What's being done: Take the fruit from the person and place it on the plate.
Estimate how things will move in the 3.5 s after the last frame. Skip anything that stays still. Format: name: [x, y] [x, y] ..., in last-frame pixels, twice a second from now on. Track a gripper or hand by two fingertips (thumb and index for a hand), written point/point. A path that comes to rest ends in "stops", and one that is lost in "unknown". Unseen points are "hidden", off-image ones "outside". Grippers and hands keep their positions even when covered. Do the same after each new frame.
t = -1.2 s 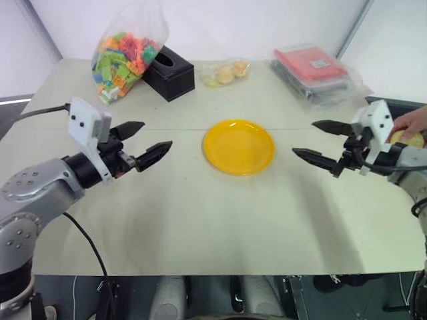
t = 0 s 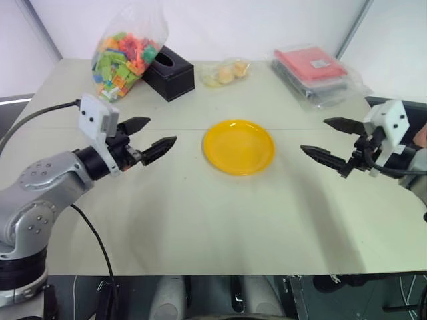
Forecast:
round yellow fruit: hidden [382, 110] [327, 71] [283, 40] [284, 37] [282, 40] [264, 84] [234, 139]
left gripper: [177, 137]/[151, 119] [183, 130]/[158, 111] [191, 121]/[165, 101] [197, 114]/[171, 94] [196, 116]/[171, 97] [194, 117]/[167, 99] [188, 114]/[161, 98] [180, 117]/[152, 102]
right gripper: [300, 146]/[324, 121] [295, 118]/[313, 103] [289, 82]/[300, 81] [280, 52]/[286, 63] [266, 45]/[273, 60] [266, 51]/[273, 62] [250, 96]/[259, 94] [228, 148]/[244, 130]
person's hand: [422, 146]/[413, 141] [383, 108]/[366, 109] [330, 66]/[307, 66] [287, 32]/[260, 31] [289, 30]/[260, 28] [298, 30]/[273, 27] [348, 71]/[328, 62] [408, 153]/[368, 134]

